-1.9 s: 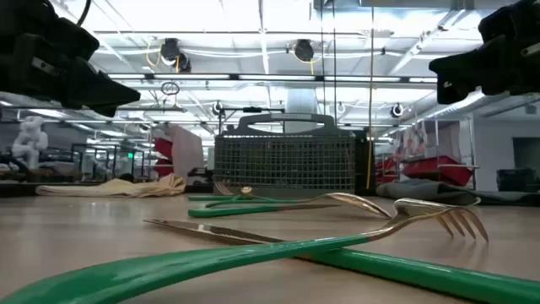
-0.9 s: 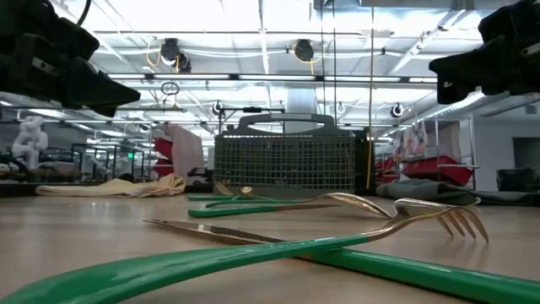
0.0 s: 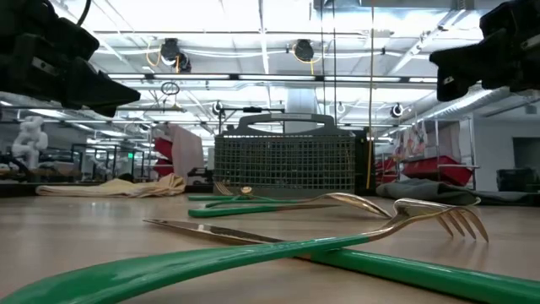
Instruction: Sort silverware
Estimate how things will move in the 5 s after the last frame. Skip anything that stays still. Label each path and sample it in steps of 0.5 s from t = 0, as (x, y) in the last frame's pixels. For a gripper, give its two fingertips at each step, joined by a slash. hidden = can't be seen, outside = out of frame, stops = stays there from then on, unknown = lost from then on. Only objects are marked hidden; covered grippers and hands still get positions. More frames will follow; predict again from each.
robot's left gripper: (138, 100)/(135, 98) (138, 100)/(135, 98) (142, 100)/(140, 101) (147, 83)/(145, 84) (147, 51)/(145, 48) (148, 52)/(146, 48) (148, 45)/(146, 41) outside (132, 60)/(132, 59) (139, 69)/(139, 68) (139, 69)/(139, 68)
robot's right gripper: (433, 52)/(433, 52) (434, 25)/(434, 25) (422, 21)/(422, 21) (420, 28)/(420, 28) (413, 49)/(413, 49) (418, 61)/(418, 61) (415, 28)/(412, 33) outside (327, 120)/(325, 130) (294, 137)/(292, 143) (297, 201)/(299, 201)

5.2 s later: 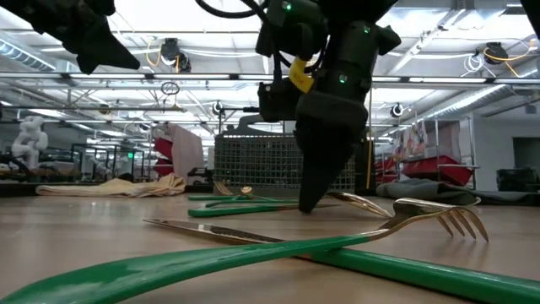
large green-handled gold spoon: (300, 203) (305, 201) (316, 106) (325, 101) (335, 95) (336, 95) (330, 98) (325, 101) (322, 112) (321, 133) (320, 149)
robot's right gripper: (303, 212)/(305, 210) (316, 214)/(316, 214) (317, 104)/(317, 104) (333, 63)/(333, 63) (344, 87)/(344, 87) (341, 62)/(341, 62) (329, 58)/(329, 58) (321, 94)/(321, 94) (327, 104)/(327, 104) (332, 110)/(325, 107) (316, 72)/(313, 67)

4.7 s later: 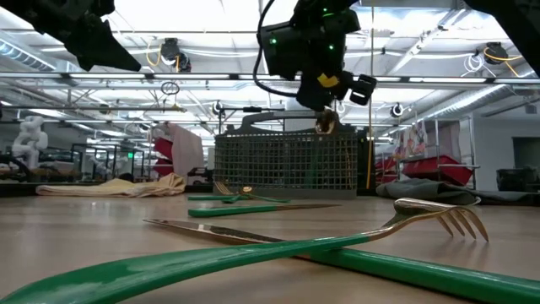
robot's right gripper: (330, 99)/(321, 96) (291, 86)/(291, 86) (308, 156)/(308, 156) (303, 169)/(303, 169) (298, 167)/(298, 167) (295, 166)/(295, 166) (291, 163)/(291, 163) (298, 165)/(298, 165) (298, 163)/(298, 163) (262, 142)/(263, 142) (242, 161)/(251, 164)

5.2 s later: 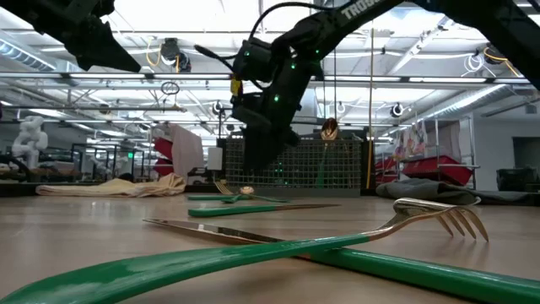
robot's right gripper: (244, 173)/(254, 174) (243, 171)/(249, 173) (423, 152)/(407, 148) outside outside outside outside outside outside outside outside

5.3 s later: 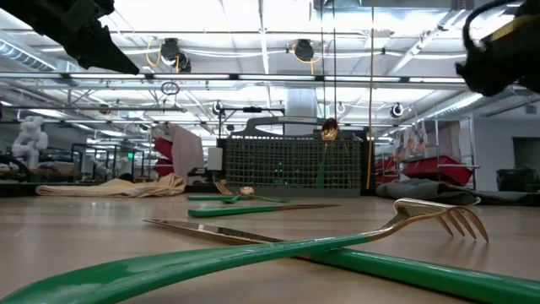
robot's right gripper: outside (538, 158)/outside outside outside outside outside outside outside outside outside (414, 118)/(414, 118)

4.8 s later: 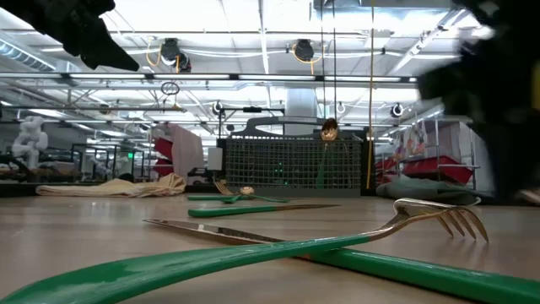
small green-handled gold spoon: (481, 193) (358, 58) (334, 79) (322, 119) (321, 133) (318, 138) (315, 148) (313, 160) stops
robot's right gripper: (501, 195)/(501, 194) (362, 66)/(362, 66) (344, 72)/(344, 72) (331, 103)/(331, 103) (336, 109)/(336, 109) (336, 115)/(332, 113) (336, 117)/(330, 113) (323, 92)/(319, 84) (303, 77)/(309, 81) outside outside

